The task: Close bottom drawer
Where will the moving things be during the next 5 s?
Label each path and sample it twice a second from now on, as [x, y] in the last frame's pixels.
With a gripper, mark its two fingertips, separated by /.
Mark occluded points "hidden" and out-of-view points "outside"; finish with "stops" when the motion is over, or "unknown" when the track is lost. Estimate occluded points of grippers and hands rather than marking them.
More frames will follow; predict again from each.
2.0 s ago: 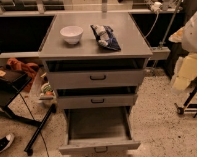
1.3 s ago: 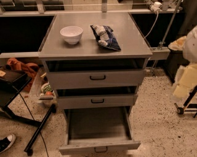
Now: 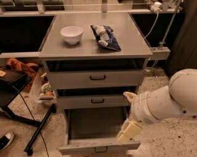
robot gripper with yellow fingers: [124, 94]/[119, 141] [114, 101]/[107, 145] [105, 107]/[97, 149] [97, 113]/[88, 152] [89, 118]/[78, 155] [84, 118]/[73, 152] [78, 119]/[68, 150] [71, 122]/[63, 151] [70, 123]/[62, 152] [70, 124]/[63, 153] [70, 125]/[64, 154]

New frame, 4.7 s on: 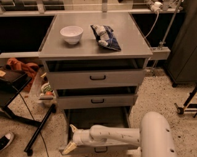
gray drawer with black handle: [99, 130] [99, 130] [99, 130] [99, 130] [99, 130] [99, 129] [99, 128] [99, 123] [98, 120] [98, 118] [98, 117]
robot gripper with yellow fingers: [70, 125]/[63, 154] [70, 125]/[64, 154] [70, 126]/[64, 154] [70, 126]/[64, 154] [70, 125]/[64, 153] [69, 128]/[64, 150] [67, 130]/[64, 147] [68, 133]/[67, 138] [70, 130]/[70, 133] [72, 129]/[71, 131] [72, 129]/[71, 131]

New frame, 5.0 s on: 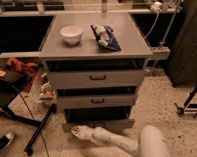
gray drawer with black handle: [98, 117] [98, 116] [98, 116] [98, 115] [98, 114] [98, 113] stops
robot gripper with yellow fingers: [72, 129]/[71, 131] [75, 129]/[75, 131] [77, 128]/[76, 131] [75, 125]/[74, 132] [76, 121]/[73, 134] [79, 118]/[74, 136] [81, 114]/[74, 137] [84, 113]/[78, 139] [84, 113]/[80, 140] [88, 112]/[85, 140] [98, 112]/[95, 140]

